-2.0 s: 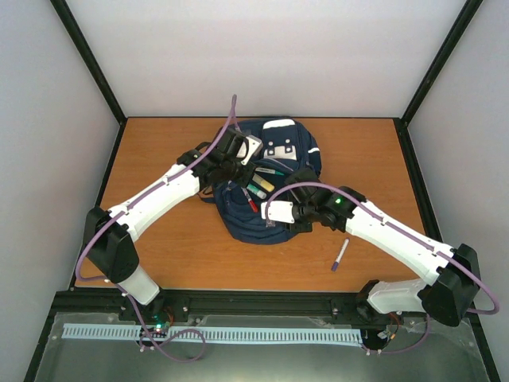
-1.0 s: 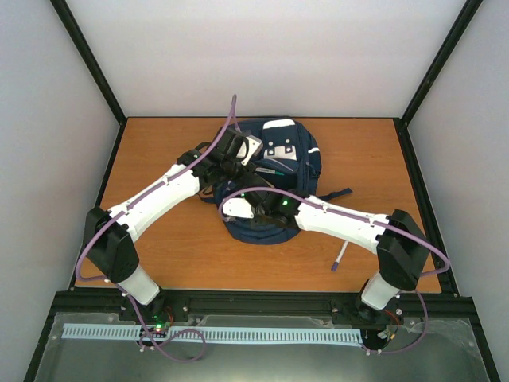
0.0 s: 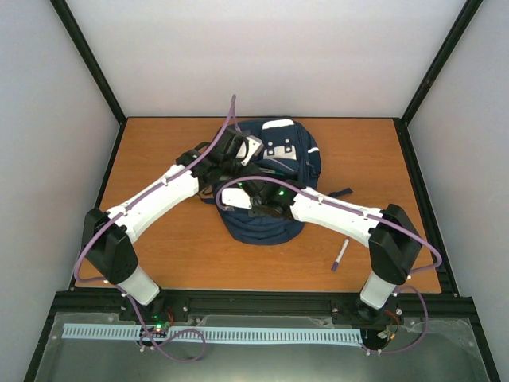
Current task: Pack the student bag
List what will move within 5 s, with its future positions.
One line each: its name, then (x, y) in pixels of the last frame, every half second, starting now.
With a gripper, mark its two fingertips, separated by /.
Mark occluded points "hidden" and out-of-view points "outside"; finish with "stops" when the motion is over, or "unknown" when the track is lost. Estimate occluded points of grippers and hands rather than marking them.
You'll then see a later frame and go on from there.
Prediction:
robot's right gripper: (250, 196)/(250, 193) (254, 189)/(254, 185) (256, 193)/(255, 187) (267, 223)/(266, 214) (310, 248)/(308, 234) (339, 248)/(336, 234) (345, 260)/(340, 246) (344, 257)/(341, 248) (340, 255)/(339, 252) (296, 218)/(295, 214) (269, 202)/(268, 199)

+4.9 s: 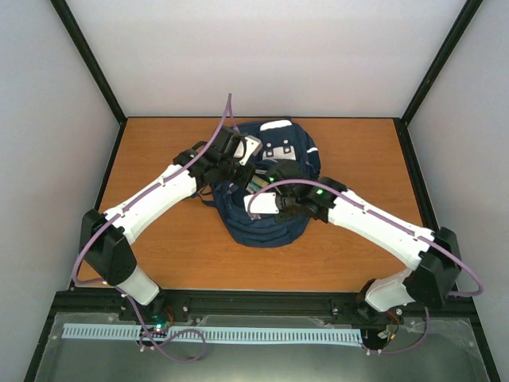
red-capped marker: hidden hidden (252, 192) (259, 194) (264, 196) (264, 197) hidden hidden hidden hidden hidden
robot's left gripper: (253, 172)/(253, 172) (253, 172)/(253, 172) (253, 173)/(254, 173) (268, 187)/(269, 188) (255, 190)/(272, 200) (220, 207)/(240, 214) (221, 209)/(238, 214) (228, 210)/(242, 216) (235, 215)/(241, 218) (233, 215)/(236, 217) (231, 214)/(236, 216)
robot's right gripper: (269, 203)/(268, 199) (268, 190)/(266, 182) (278, 198)/(279, 187) (319, 171)/(327, 161) (287, 183)/(294, 174) (275, 194)/(280, 186) (276, 196)/(281, 188) stops

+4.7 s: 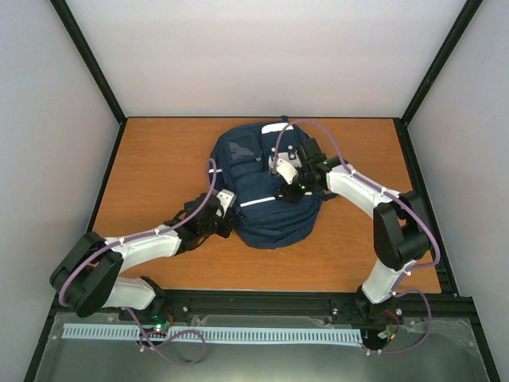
navy backpack: (266, 184) (266, 184) (266, 184) (266, 184) (266, 184) (266, 184) (266, 184) (261, 187) (257, 190) (259, 191) (266, 190)
robot's left gripper: (231, 214)/(235, 216) (231, 212)/(237, 216) (233, 215)/(237, 217) (233, 213)/(233, 213) (226, 214)/(236, 219) (233, 214)/(237, 216) (235, 213)/(236, 213) (242, 229)/(242, 229) (249, 240)/(250, 240) (258, 242)/(258, 242) (290, 237)/(291, 237)
robot's right gripper: (276, 197)/(281, 190) (276, 198)/(281, 191) (276, 198)/(280, 191) (276, 198)/(280, 191) (275, 199)/(280, 191) (275, 199)/(280, 192) (275, 199)/(280, 192) (276, 201)/(280, 194) (275, 201)/(280, 194) (278, 200)/(282, 193) (312, 193)/(318, 186)

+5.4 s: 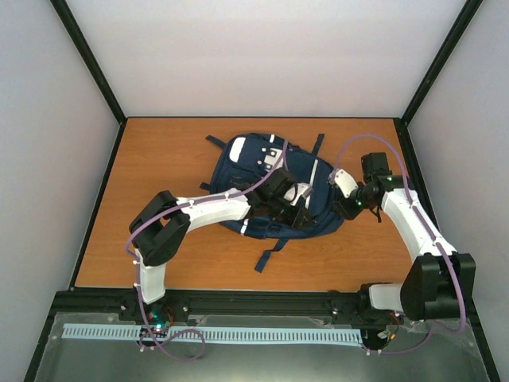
navy backpack: (275, 187) (275, 187) (275, 187) (274, 186) (274, 186) (274, 186) (273, 187) (272, 187) (271, 188) (268, 190) (266, 191)
robot's left gripper: (306, 222)/(313, 225) (280, 210)/(291, 215) (266, 210)/(278, 214) (262, 212)/(275, 215) (259, 212)/(271, 214) (259, 211)/(272, 212) (272, 211)/(283, 206) (282, 220)/(290, 214) (287, 215)/(288, 214) (275, 215)/(276, 214) (268, 216)/(269, 215)
robot's right gripper: (332, 209)/(340, 202) (315, 227)/(322, 218) (301, 227)/(307, 218) (306, 226)/(312, 216) (315, 221)/(318, 216) (313, 227)/(313, 226) (311, 228)/(311, 228) (307, 230)/(308, 230) (308, 233)/(308, 233) (313, 231)/(313, 230) (320, 223)/(320, 223)

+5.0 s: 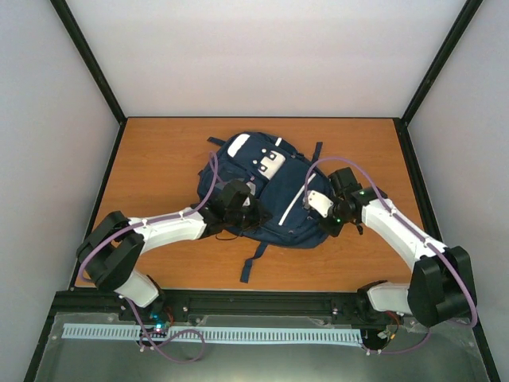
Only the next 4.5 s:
robot's left gripper: (269, 216)/(270, 215) (265, 218)/(266, 218) (260, 222)/(262, 221) (261, 222)/(262, 222) (260, 219)/(261, 219) (237, 206)/(263, 213) (188, 160)/(223, 161) (171, 168)/(206, 173) stops
robot's right gripper: (320, 224)/(320, 223) (330, 209)/(330, 208) (332, 200)/(333, 200) (329, 190)/(329, 189) (321, 178)/(322, 177) (325, 177)/(331, 168) (342, 132)/(373, 118) (338, 171)/(369, 164) (341, 170)/(373, 169) (344, 166)/(376, 165)

